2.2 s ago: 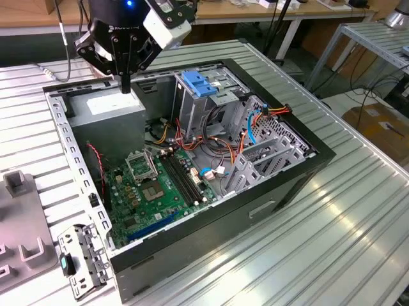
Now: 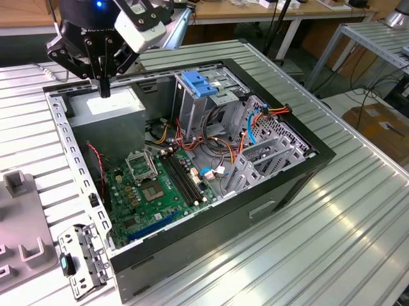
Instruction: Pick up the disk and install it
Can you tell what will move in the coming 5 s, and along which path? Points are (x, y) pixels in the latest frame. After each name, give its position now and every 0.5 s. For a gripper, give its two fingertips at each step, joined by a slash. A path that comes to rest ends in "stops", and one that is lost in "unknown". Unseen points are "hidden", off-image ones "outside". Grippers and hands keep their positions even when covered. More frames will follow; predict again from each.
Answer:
gripper: (106, 95)/(106, 95) (102, 96)/(102, 96) (98, 97)/(98, 97) (94, 98)/(94, 98) (90, 99)/(89, 99) (85, 100)/(85, 100) (79, 101)/(78, 101) (74, 102)/(73, 103) (68, 104)/(67, 104) (63, 105)/(63, 105) (57, 106)/(57, 106)

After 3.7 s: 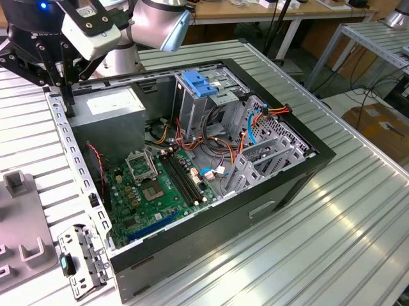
gripper: (72, 103)/(72, 103) (66, 104)/(66, 104) (61, 105)/(61, 105) (56, 106)/(55, 106) (51, 107)/(50, 108) (47, 108)/(46, 108) (43, 109)/(42, 109) (37, 111)/(37, 111) (32, 112)/(32, 112) (28, 113)/(27, 113) (24, 112)/(23, 112)

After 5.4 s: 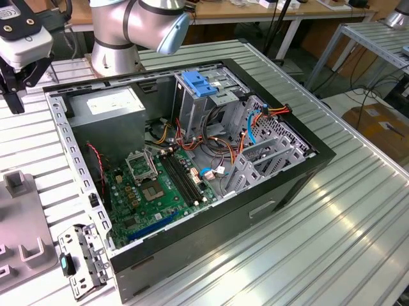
gripper: (21, 112)/(20, 112) (16, 112)/(15, 112) (10, 113)/(10, 113) (5, 115)/(4, 115) outside outside outside outside outside outside outside

